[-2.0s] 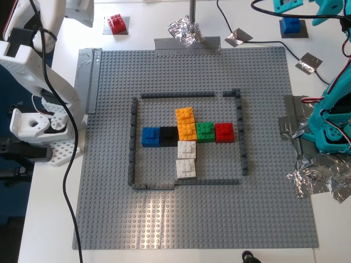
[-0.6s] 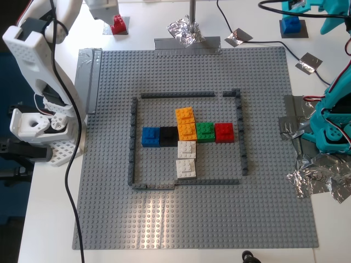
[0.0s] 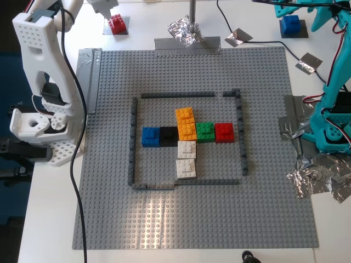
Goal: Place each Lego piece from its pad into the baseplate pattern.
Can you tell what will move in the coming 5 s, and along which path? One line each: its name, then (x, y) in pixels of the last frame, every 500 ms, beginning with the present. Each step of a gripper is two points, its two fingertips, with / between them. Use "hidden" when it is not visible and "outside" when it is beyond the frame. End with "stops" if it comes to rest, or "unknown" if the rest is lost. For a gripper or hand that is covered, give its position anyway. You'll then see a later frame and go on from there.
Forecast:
red Lego brick: (117, 24) (117, 24) (117, 24) (117, 23) (118, 22) (118, 22) (118, 22) (118, 19) (119, 13) (123, 3) (132, 28)
blue Lego brick: (291, 25) (291, 25) (291, 25) (291, 25) (291, 25) (291, 25) (292, 26) (291, 24) (287, 17) (281, 13) (277, 9)
left gripper: (109, 20)/(111, 5) (112, 24)/(114, 8) (115, 27)/(116, 11) (118, 25)/(118, 13) (119, 24)/(118, 14) (119, 22)/(118, 15) (119, 21)/(117, 15) (118, 20)/(117, 13) (118, 14)/(119, 7) (120, 5)/(123, 0) (129, 36)/(134, 31)
right gripper: (313, 31)/(309, 13) (303, 30)/(297, 15) (302, 29)/(296, 14) (299, 28)/(291, 11) (296, 28)/(287, 12) (295, 27)/(288, 13) (296, 27)/(291, 18) (294, 24)/(290, 17) (290, 17)/(286, 10) (285, 11)/(279, 5) (278, 11)/(271, 5)

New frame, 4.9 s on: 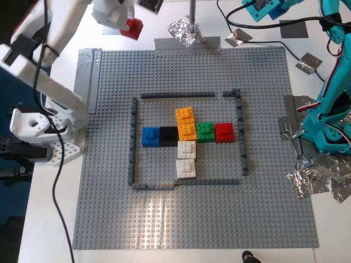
red Lego brick: (132, 28) hidden (171, 90) (182, 96) (182, 100) (182, 103) stops
blue Lego brick: (277, 9) hidden (237, 53) (231, 100) hidden hidden hidden (207, 144) (208, 145) stops
left gripper: (127, 29)/(132, 24) (138, 64)/(144, 59) (167, 87)/(174, 85) (178, 94)/(185, 92) (178, 97)/(186, 95) (178, 100)/(186, 98) (158, 85)/(167, 79) (125, 57)/(134, 47) (104, 34)/(111, 23) (96, 21)/(99, 9) (103, 29)/(106, 16)
right gripper: (281, 8)/(275, 3) (262, 20)/(256, 15) (242, 51)/(234, 48) (236, 96)/(228, 95) (227, 111)/(219, 110) (218, 125)/(210, 124) (214, 134)/(206, 134) (212, 139)/(204, 139) (212, 142)/(203, 143) (212, 144)/(203, 144) (212, 145)/(202, 145)

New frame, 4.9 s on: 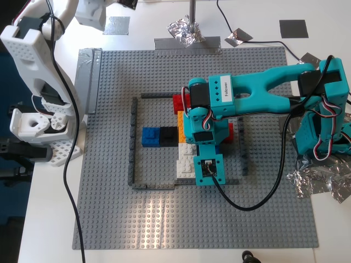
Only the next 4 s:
left gripper: (103, 31)/(106, 18) (101, 23)/(103, 11) (101, 22)/(103, 10) (100, 24)/(101, 12) stops
right gripper: (212, 145)/(203, 145) (212, 145)/(201, 146) (213, 145)/(199, 146) (214, 142)/(197, 143) (237, 110)/(221, 106) (264, 71)/(253, 61) (292, 32)/(284, 15) (314, 26)/(308, 10) (319, 25)/(315, 10)

